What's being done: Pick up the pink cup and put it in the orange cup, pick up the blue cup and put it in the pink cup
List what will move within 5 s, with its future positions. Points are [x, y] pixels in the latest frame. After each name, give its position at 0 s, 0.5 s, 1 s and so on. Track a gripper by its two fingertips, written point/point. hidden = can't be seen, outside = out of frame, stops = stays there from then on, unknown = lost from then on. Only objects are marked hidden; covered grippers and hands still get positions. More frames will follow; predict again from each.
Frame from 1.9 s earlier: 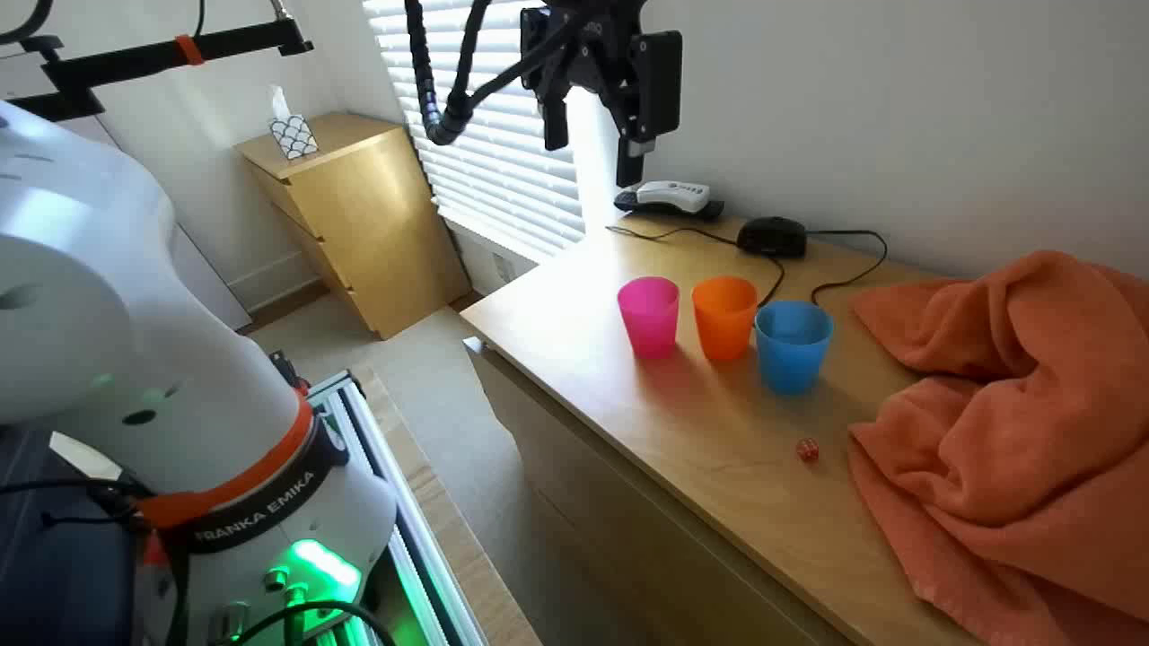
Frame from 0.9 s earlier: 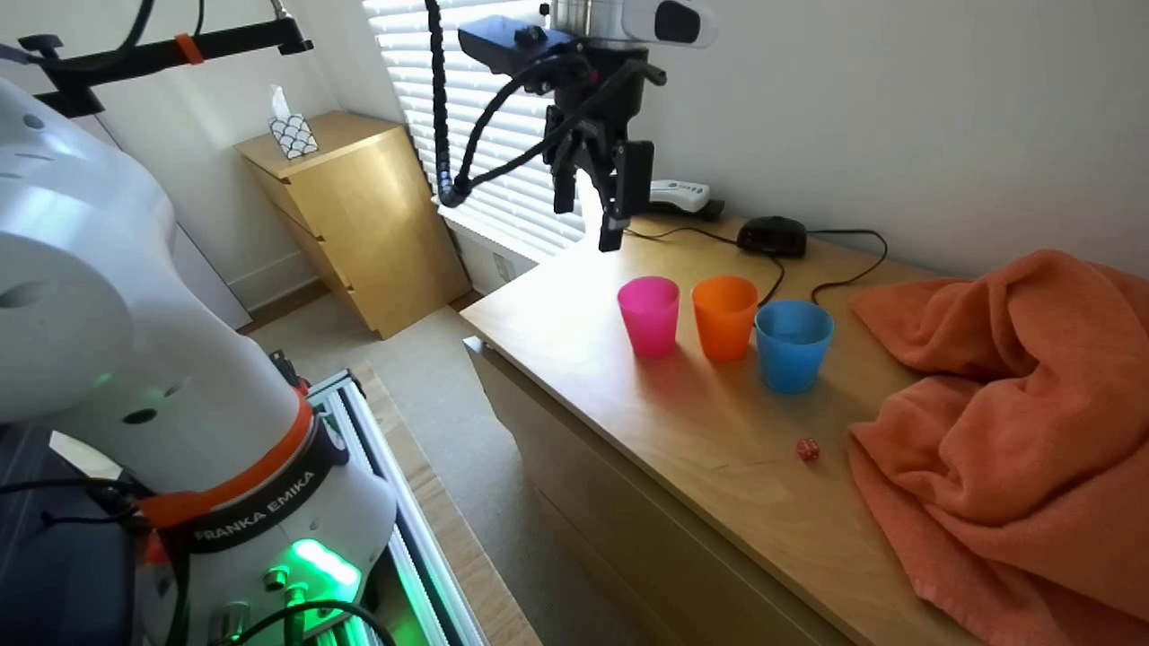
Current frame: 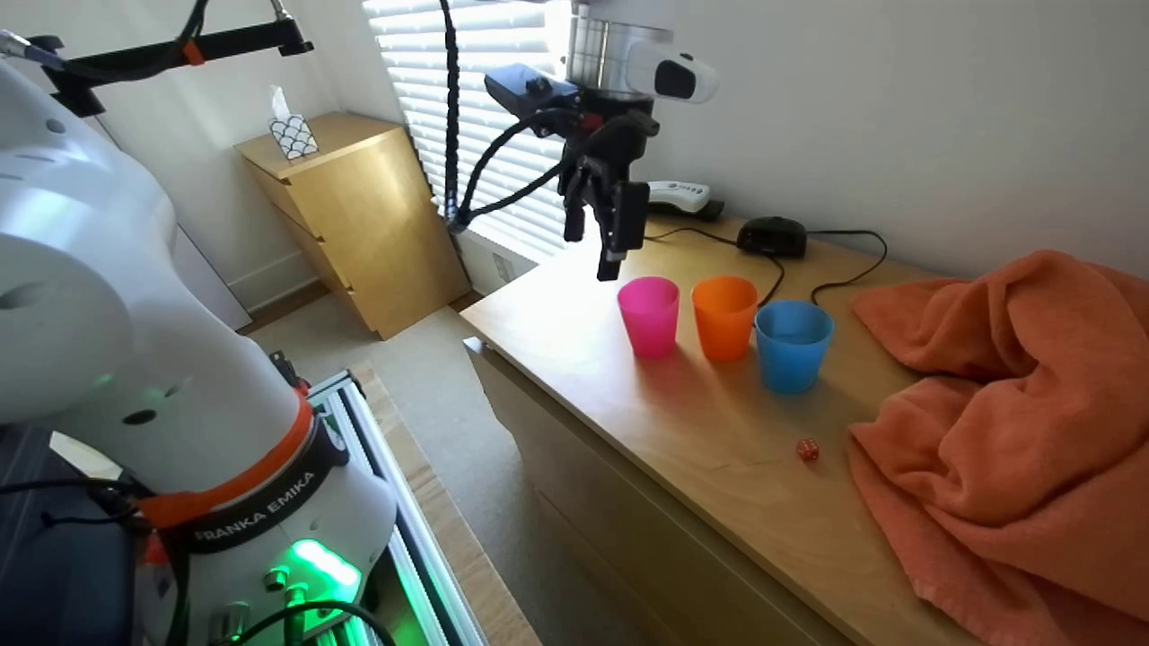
pink plastic cup: [650, 316] [650, 316] [650, 318] [645, 320] [642, 308] [637, 262] [657, 211] [685, 221] [701, 241] [714, 257] [718, 280]
gripper: [607, 280]/[574, 245] [628, 301]/[602, 264] [641, 295]/[620, 256] [634, 305]/[626, 286] [639, 295]/[638, 292] [624, 243]/[623, 241] [648, 184]/[647, 182] [673, 198]/[672, 196] [702, 223]/[700, 221] [706, 237]/[705, 235] [706, 260]/[704, 258]

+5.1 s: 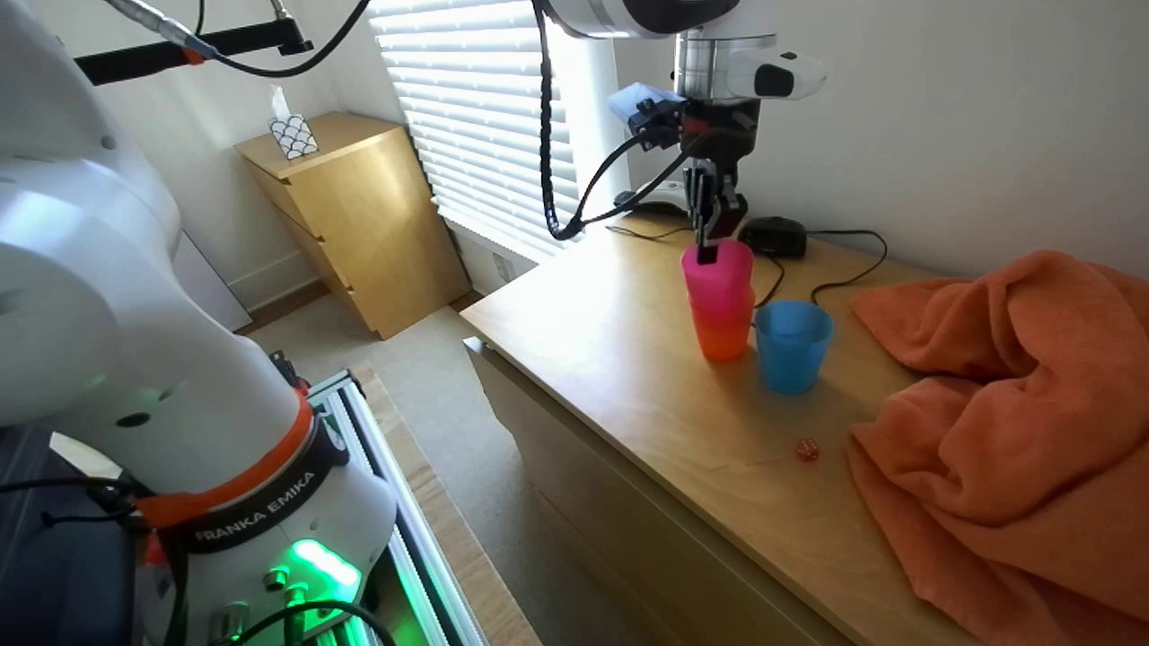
pink plastic cup: [718, 284] [725, 305] stops
blue plastic cup: [792, 346] [792, 346] [792, 346] [792, 346] [792, 346] [792, 346] [790, 348] [792, 335] [760, 290] [727, 243] [707, 233]
gripper: [706, 263]/[705, 261] [708, 282]/[704, 277] [725, 273]/[704, 252] [772, 281]/[748, 243] [795, 365]/[779, 311] [788, 380]/[778, 326] [779, 374]/[775, 355] [792, 351]/[791, 349] [804, 280]/[802, 277] [728, 225]/[727, 222] [716, 239]/[715, 237]

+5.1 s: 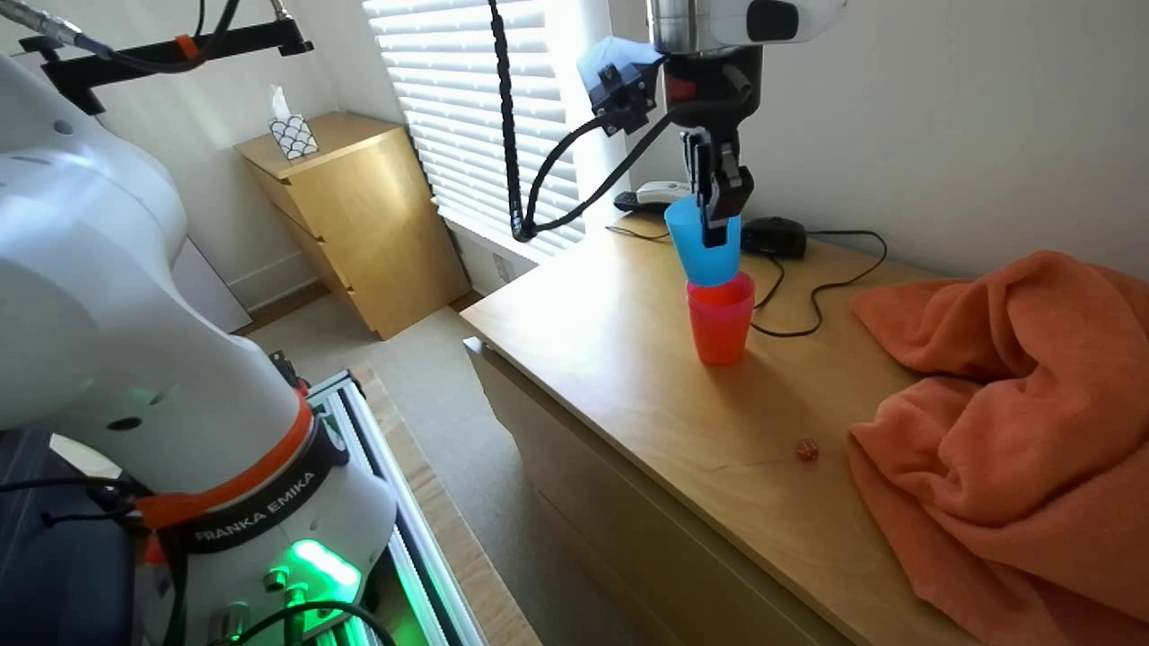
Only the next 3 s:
blue plastic cup: [706, 239] [704, 252] [709, 257] [718, 298] stops
gripper: [714, 245]/[713, 243] [713, 257]/[712, 255] [717, 263]/[716, 261] [725, 278]/[713, 257] [738, 261]/[710, 218] [727, 198]/[699, 157] [706, 163]/[677, 126]

